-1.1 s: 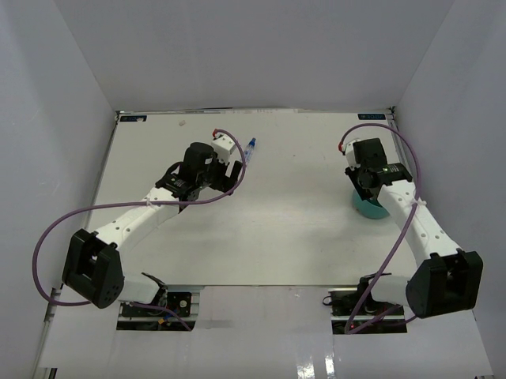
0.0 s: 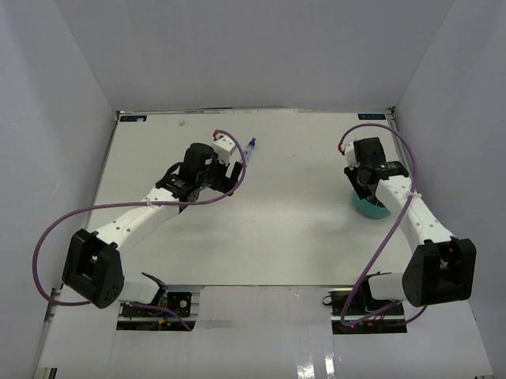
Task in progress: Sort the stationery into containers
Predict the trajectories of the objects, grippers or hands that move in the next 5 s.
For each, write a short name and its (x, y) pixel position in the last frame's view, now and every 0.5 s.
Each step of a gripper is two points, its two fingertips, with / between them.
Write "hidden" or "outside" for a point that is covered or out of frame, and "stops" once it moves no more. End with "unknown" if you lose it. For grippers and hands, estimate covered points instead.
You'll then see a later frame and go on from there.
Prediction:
clear bottle with blue cap: (249, 151) (249, 151) (249, 151) (249, 151) hidden hidden (272, 162) (279, 167) (281, 167) (300, 166) (338, 162)
robot's left gripper: (215, 169)/(237, 181) (216, 170)/(238, 182) (224, 169)/(246, 174) (236, 155)/(257, 159) (240, 158)/(251, 160) (240, 171)/(247, 173) (262, 171)/(268, 177) (271, 174)/(276, 182) (272, 173)/(277, 181) (267, 168)/(282, 186) (234, 164)/(256, 173)
robot's right gripper: (365, 193)/(373, 188) (362, 192)/(378, 184) (352, 164)/(383, 158) (334, 172)/(361, 164) (332, 172)/(358, 162) (319, 174)/(341, 164) (289, 168)/(304, 162) (275, 167)/(285, 161) (279, 162)/(282, 161) (294, 158)/(298, 156) (367, 155)/(374, 155)

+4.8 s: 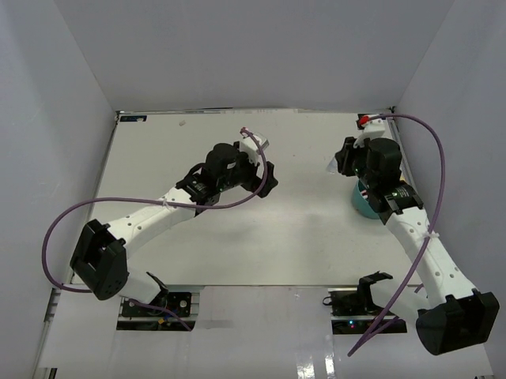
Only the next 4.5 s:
clear bottle with blue cap: (338, 162) hidden hidden hidden (386, 185) stops
robot's left gripper: (257, 167)/(277, 181) (194, 168)/(218, 169) (192, 171)/(216, 173) (192, 172)/(216, 173) (190, 171)/(215, 172) (160, 153)/(189, 152) (139, 174)/(169, 174) (143, 188)/(172, 187) (145, 191)/(173, 190) (147, 193)/(175, 191)
robot's right gripper: (337, 154)/(344, 153) (391, 158)/(399, 159) (390, 170)/(397, 171) (387, 175)/(393, 177) (376, 166)/(405, 174) (390, 154)/(425, 157) (375, 187)/(409, 184) (374, 198)/(407, 197) (369, 200)/(401, 198) (364, 202)/(396, 200)

